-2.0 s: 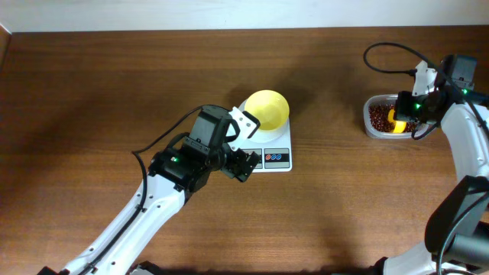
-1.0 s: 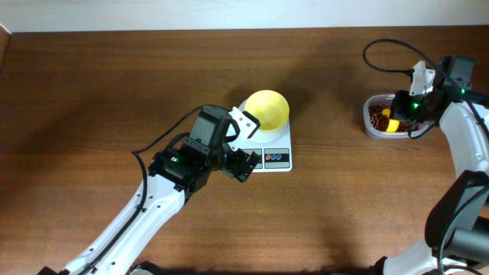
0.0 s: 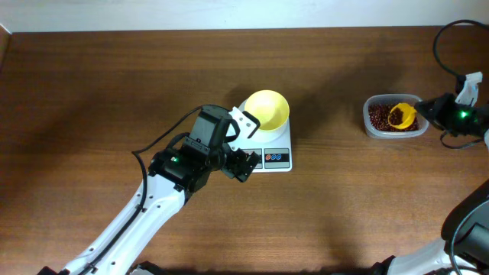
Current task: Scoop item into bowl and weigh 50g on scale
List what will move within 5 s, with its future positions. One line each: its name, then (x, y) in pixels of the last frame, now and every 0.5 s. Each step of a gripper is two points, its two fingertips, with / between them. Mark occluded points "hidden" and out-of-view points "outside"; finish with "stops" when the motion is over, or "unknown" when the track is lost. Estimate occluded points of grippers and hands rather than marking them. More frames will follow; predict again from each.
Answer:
yellow scoop: (404, 115) (390, 103) (349, 93) (309, 94) (293, 93) (283, 95) (276, 95) (277, 96) (318, 97) (360, 97) (395, 100)
robot's right gripper: (420, 105)/(420, 105) (414, 99)/(414, 99) (361, 81)/(361, 81) (311, 84)/(311, 84) (300, 82)/(300, 82) (287, 87)/(287, 87) (281, 90)/(281, 90) (273, 92)/(273, 92) (319, 54)/(319, 54) (406, 58)/(407, 58) (405, 100)/(405, 100)

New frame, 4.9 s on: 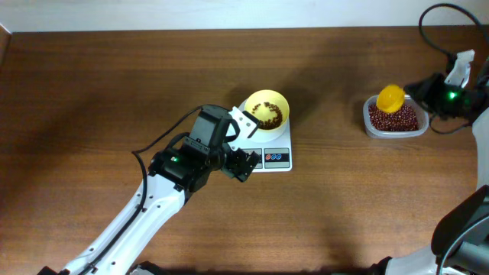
yellow scoop: (393, 98) (402, 111) (405, 121) (391, 119) (392, 119) (397, 118) (407, 110) (403, 105) (367, 91) (311, 84) (284, 90)
robot's right gripper: (407, 89)/(407, 89) (423, 105)/(423, 105) (412, 107)/(412, 107) (396, 104)/(396, 104) (401, 108)/(401, 108) (411, 108)/(411, 108) (426, 103)/(426, 103) (423, 98)/(423, 98) (385, 84)/(385, 84) (326, 73)/(326, 73) (297, 80)/(297, 80)

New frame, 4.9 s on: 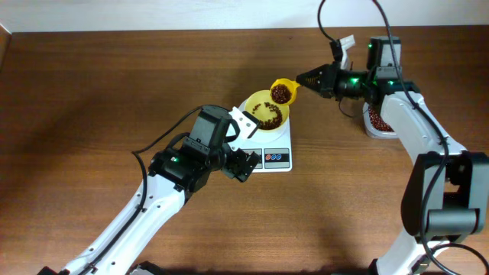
yellow scoop: (286, 90) (279, 92) (275, 97) (275, 96) (277, 95) (277, 95) (277, 95) (274, 95) (270, 96) (268, 96) (266, 95)
robot's right gripper: (299, 79)/(299, 79) (290, 81)/(290, 81) (281, 86)/(281, 86) (282, 94)/(282, 94) (281, 90)/(281, 90) (281, 90)/(281, 90) (281, 88)/(281, 88) (278, 92)/(278, 92) (277, 93)/(277, 93) stops

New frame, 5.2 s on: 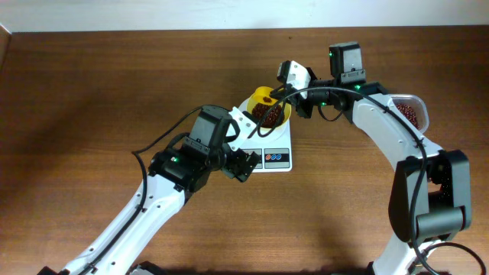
yellow scoop: (266, 95) (266, 92) (262, 80) (259, 68) (265, 51) (308, 10) (361, 13) (385, 52) (393, 105) (405, 119) (389, 121)
robot's right gripper: (274, 94)/(274, 94) (273, 93)/(273, 93) (272, 94)/(272, 94) (269, 90)/(269, 90) (265, 52)/(265, 51) outside (385, 14)/(385, 14) (412, 36)/(412, 36) (408, 92)/(408, 92) (416, 103)/(416, 103) (394, 106)/(394, 106)

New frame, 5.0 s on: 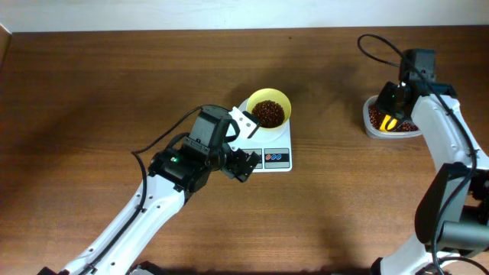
yellow scoop: (389, 121) (389, 119) (402, 119) (403, 111) (400, 105) (397, 112) (395, 106) (365, 99) (317, 89) (285, 83) (279, 85)
robot's right gripper: (394, 106)/(394, 106) (398, 105)/(398, 105) (414, 107)/(415, 107) (414, 99)/(414, 99) (411, 94)/(411, 94) (411, 100)/(411, 100) (405, 97)/(405, 97) (372, 83)/(372, 83) (305, 77)/(306, 77) (288, 75)/(288, 75) (284, 77)/(284, 76)

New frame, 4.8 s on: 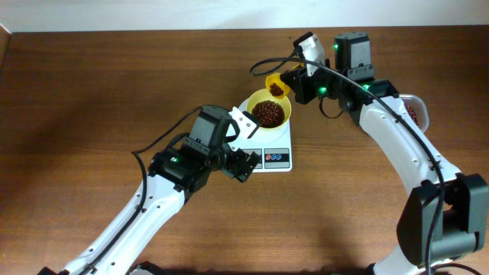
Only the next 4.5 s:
robot's right gripper: (284, 76)/(284, 76) (281, 80)/(281, 80) (282, 82)/(282, 82) (282, 81)/(282, 81) (281, 82)/(282, 82) (281, 84)/(281, 84) (281, 84)/(281, 84) (282, 84)/(282, 84) (282, 83)/(282, 83) (279, 87)/(279, 87)

